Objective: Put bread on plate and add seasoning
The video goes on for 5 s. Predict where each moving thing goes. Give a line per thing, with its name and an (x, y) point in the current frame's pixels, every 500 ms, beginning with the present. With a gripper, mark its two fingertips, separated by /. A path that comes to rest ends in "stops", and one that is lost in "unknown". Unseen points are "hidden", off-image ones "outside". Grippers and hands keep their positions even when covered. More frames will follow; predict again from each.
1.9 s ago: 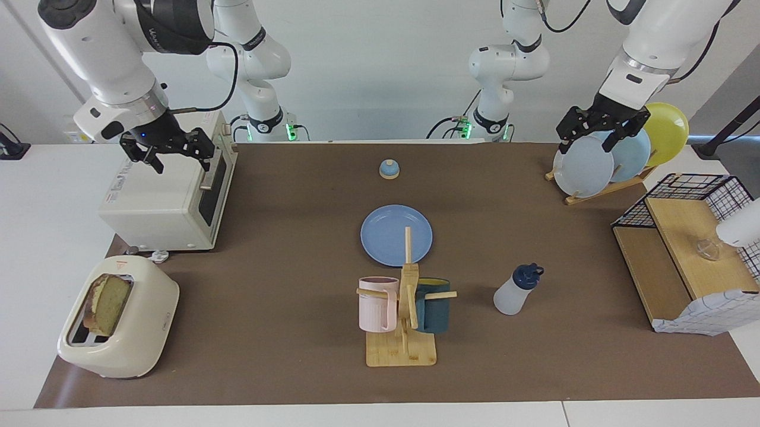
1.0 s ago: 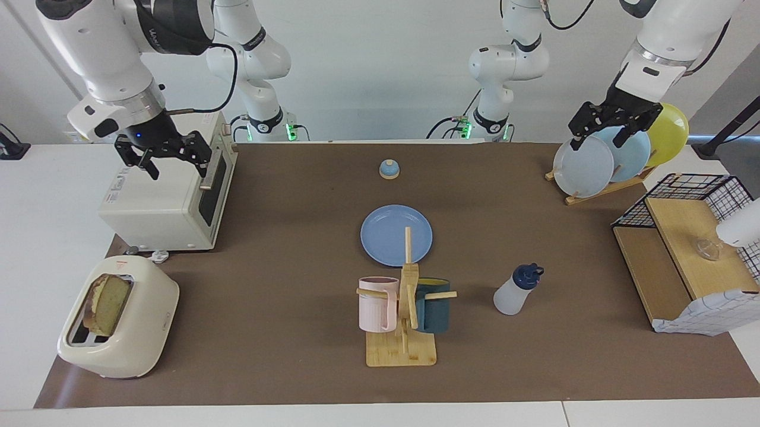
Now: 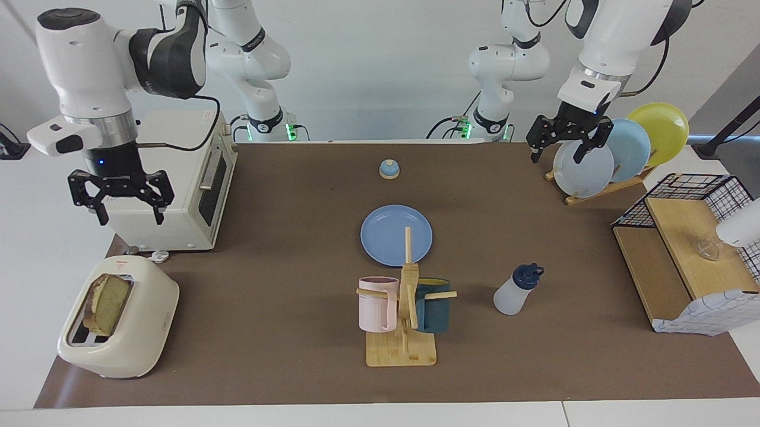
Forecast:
slice of bread: (107, 308) (107, 308) (107, 308) (107, 308) (107, 308) (107, 308) (101, 307) (92, 288) (150, 219) (263, 198) (352, 197)
robot's left gripper: (540, 158)/(579, 158) (512, 174)/(548, 174) (489, 194)/(524, 195) (484, 215)/(517, 217) (476, 235)/(509, 238) (475, 243)/(507, 245) (482, 252)/(514, 254) (494, 265)/(527, 266) (500, 278)/(534, 277) (494, 283)/(529, 282) (502, 289)/(535, 286)
robot's right gripper: (108, 222)/(160, 221) (95, 270)/(144, 271) (88, 271)/(136, 272) (82, 272)/(119, 273) (82, 276)/(116, 277) (77, 284)/(112, 284) (91, 288)/(97, 288) (73, 266)/(77, 266) (134, 191)/(139, 191) (252, 176)/(256, 175) (338, 177)/(341, 176)

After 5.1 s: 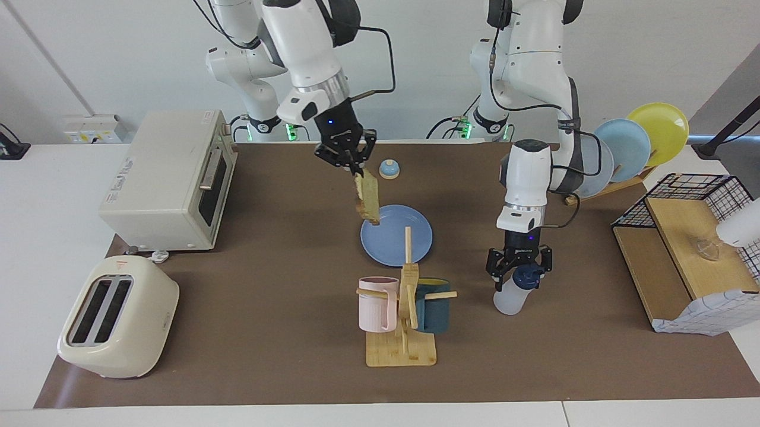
slice of bread: (367, 197) (400, 222) (402, 230) (404, 225) (400, 226) (387, 234) stops
seasoning bottle with blue cap: (517, 291) (518, 291) (519, 292) (518, 292) (518, 294) (524, 295) (538, 294) (546, 274) (547, 228) (543, 197) (541, 173)
robot's left gripper: (502, 289)/(535, 286) (500, 296)/(532, 291) (507, 298)/(540, 293) (505, 299)/(537, 294) (511, 302)/(531, 299) (521, 303)/(535, 301) (535, 302)/(549, 300) (541, 286)/(557, 285) (542, 240)/(558, 242) (533, 193)/(549, 198) (533, 153)/(547, 160)
robot's right gripper: (356, 179)/(359, 178) (399, 207)/(401, 206) (396, 215)/(399, 214) (397, 210)/(400, 210) (385, 215)/(388, 214) (370, 223)/(372, 223) stops

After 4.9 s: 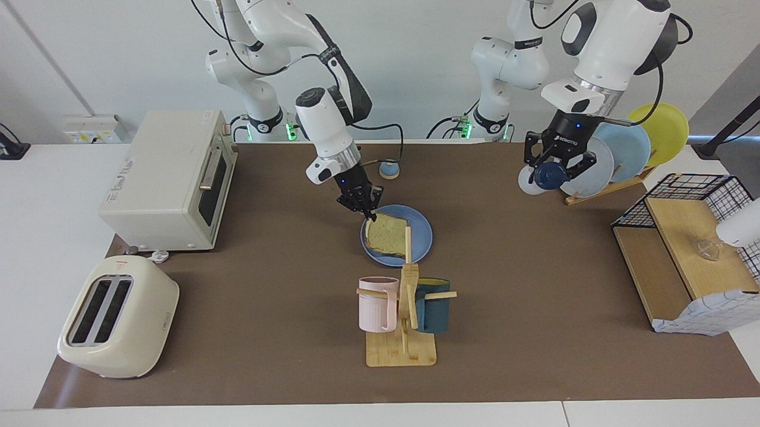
seasoning bottle with blue cap: (541, 178) (533, 132) (509, 112) (503, 106) (500, 98) stops
robot's left gripper: (533, 157)/(548, 164) (525, 132)/(538, 141) (508, 115)/(517, 126) (503, 103)/(509, 114) (498, 96)/(503, 107) (492, 101)/(498, 112) stops
robot's right gripper: (368, 222)/(370, 222) (367, 222)/(369, 222) (359, 221)/(378, 219) (362, 215)/(392, 209) (364, 180)/(397, 174) (408, 110)/(437, 102) (437, 82)/(462, 74) (448, 80)/(471, 71) (453, 93)/(474, 86) stops

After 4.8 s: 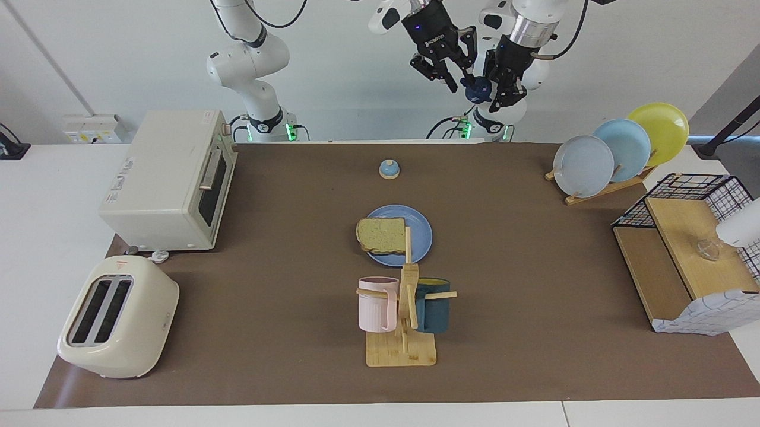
seasoning bottle with blue cap: (495, 98) (495, 98) (495, 98) (495, 98) (494, 99) (494, 101) (493, 101) (493, 101) (493, 101) (497, 103) (498, 113)
robot's left gripper: (489, 101)/(495, 111) (488, 101)/(495, 111) (488, 101)/(494, 111) (488, 101)/(494, 111) (487, 102)/(494, 112) (487, 102)/(493, 112) (487, 102)/(494, 112) (486, 102)/(493, 112) (486, 102)/(493, 112) (494, 105)/(501, 115) (491, 118)/(498, 126)
robot's right gripper: (457, 91)/(475, 85) (458, 91)/(473, 86) (463, 90)/(467, 88) (463, 91)/(466, 90) (463, 93)/(465, 92) (459, 98)/(461, 97) (456, 101)/(458, 100) (452, 105)/(456, 103) (394, 137)/(427, 126) (260, 160)/(302, 157) (202, 160)/(244, 163)

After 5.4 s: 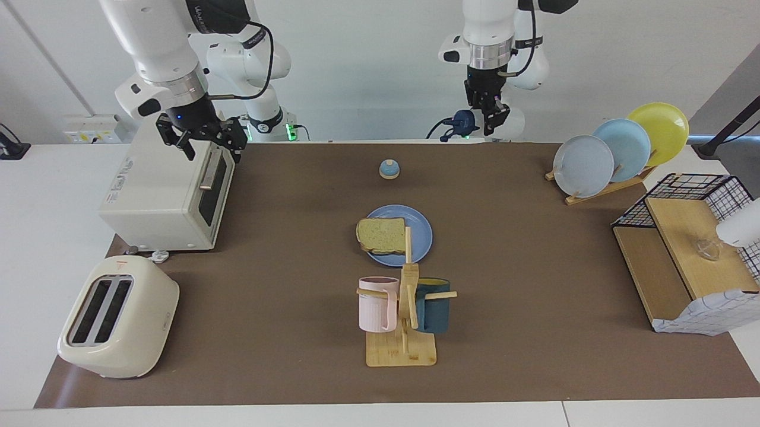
seasoning bottle with blue cap: (487, 123) (459, 152) (440, 170) (432, 180) (448, 187) (478, 201) (487, 206) (454, 189) (459, 192) (486, 209) (479, 207)
robot's left gripper: (475, 137)/(482, 144) (459, 155)/(464, 162) (438, 175)/(442, 182) (432, 184)/(434, 191) (442, 188)/(443, 195) (485, 210)/(488, 216) (481, 211)/(483, 217) (437, 186)/(437, 191) (448, 190)/(449, 196) (492, 219)/(495, 225) (460, 206)/(462, 212)

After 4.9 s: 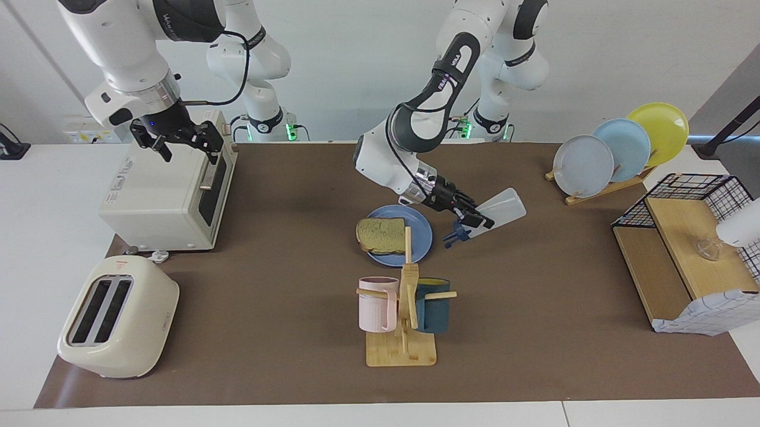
seasoning bottle with blue cap: (493, 215) (438, 184) (446, 187) (489, 214) (537, 233) (560, 227) (569, 224) (561, 240) (550, 249) (539, 248) (529, 262)
robot's left gripper: (474, 214)/(476, 220) (433, 188)/(433, 193) (462, 204)/(465, 210) (494, 226)/(499, 232) (539, 239)/(549, 243) (561, 228)/(576, 230) (563, 232)/(579, 231) (559, 252)/(573, 250) (555, 256)/(568, 254) (532, 257)/(544, 257) (526, 268)/(538, 269)

